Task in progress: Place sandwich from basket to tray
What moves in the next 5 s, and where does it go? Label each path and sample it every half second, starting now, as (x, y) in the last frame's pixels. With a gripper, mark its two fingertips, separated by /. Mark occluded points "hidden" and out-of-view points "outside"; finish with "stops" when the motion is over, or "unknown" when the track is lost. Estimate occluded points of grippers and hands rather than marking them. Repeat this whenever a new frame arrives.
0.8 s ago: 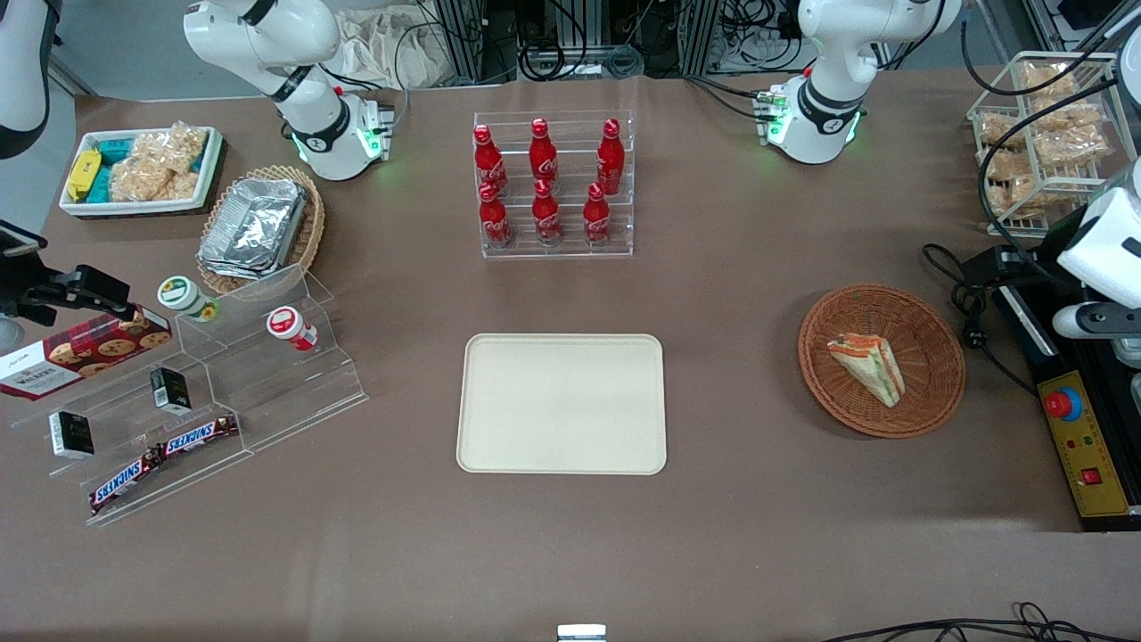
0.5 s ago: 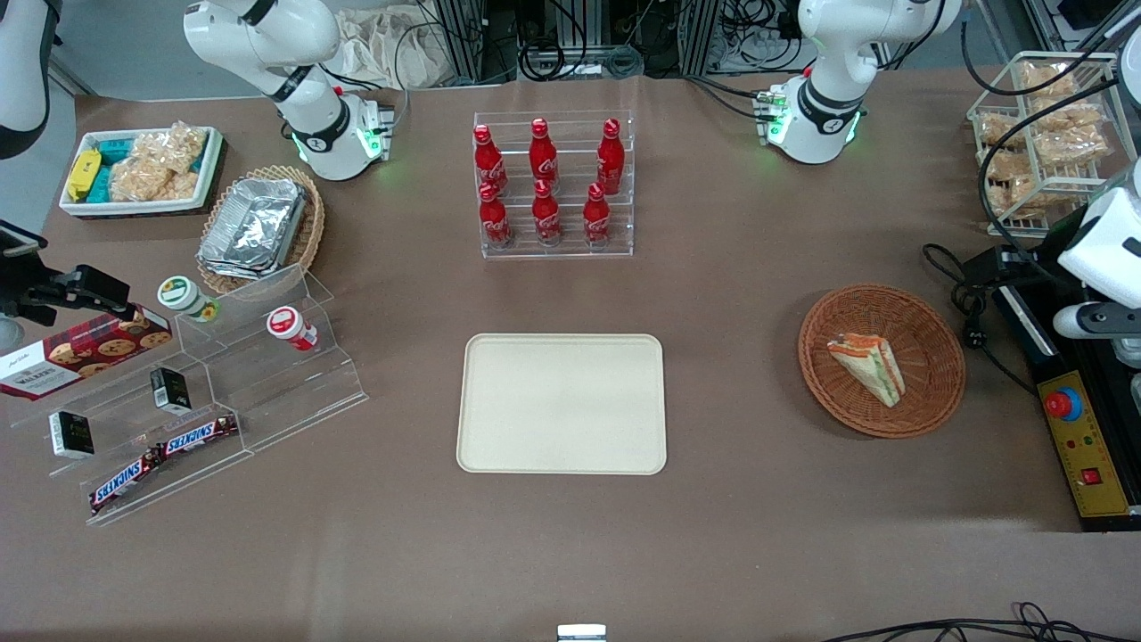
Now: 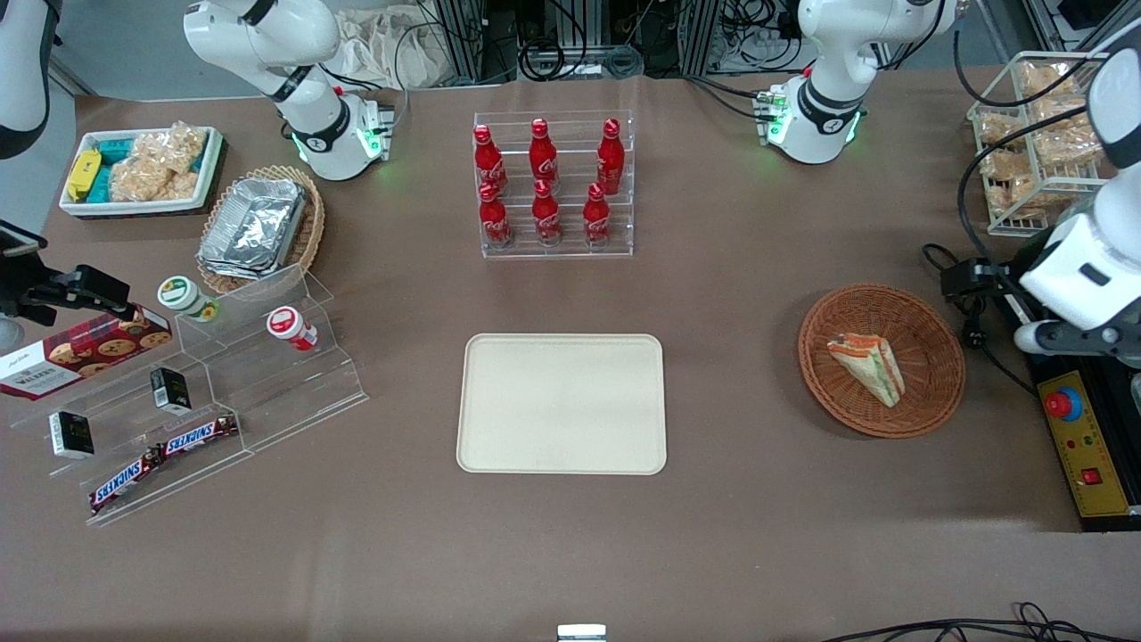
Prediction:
wrapped triangular sandwich: (868, 366) (868, 366) (868, 366) (868, 366) (868, 366) (868, 366) (868, 366) (868, 365) (869, 356) (892, 328) (796, 350)
gripper: (947, 307)/(1023, 308) (926, 311)/(993, 310) (896, 343)/(953, 336) (878, 353)/(924, 334) (880, 372)/(919, 347) (886, 378)/(924, 351) (883, 388)/(915, 358) (867, 388)/(897, 359) (871, 370)/(882, 360) (909, 336)/(919, 328) (847, 330)/(858, 326)

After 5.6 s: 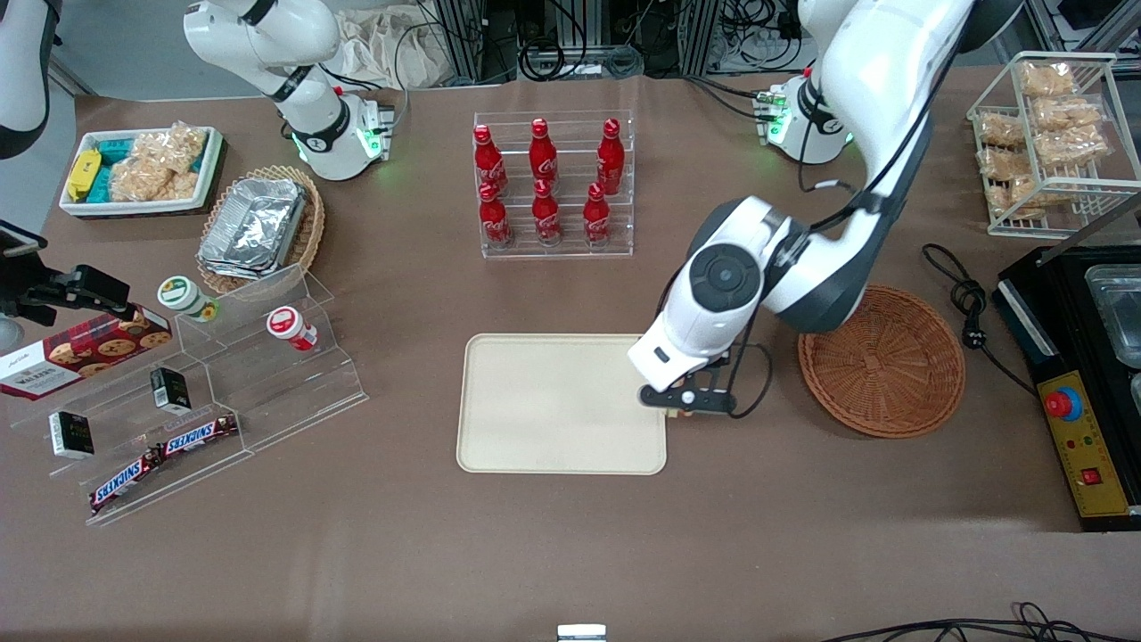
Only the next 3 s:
wrapped triangular sandwich: (679, 376) hidden (642, 410) stops
gripper: (666, 373)/(677, 374) (637, 393)/(647, 394) (635, 408)/(645, 409) (627, 403)/(671, 405) (695, 378)/(755, 379) (857, 330)/(932, 332) (946, 312)/(1026, 317)

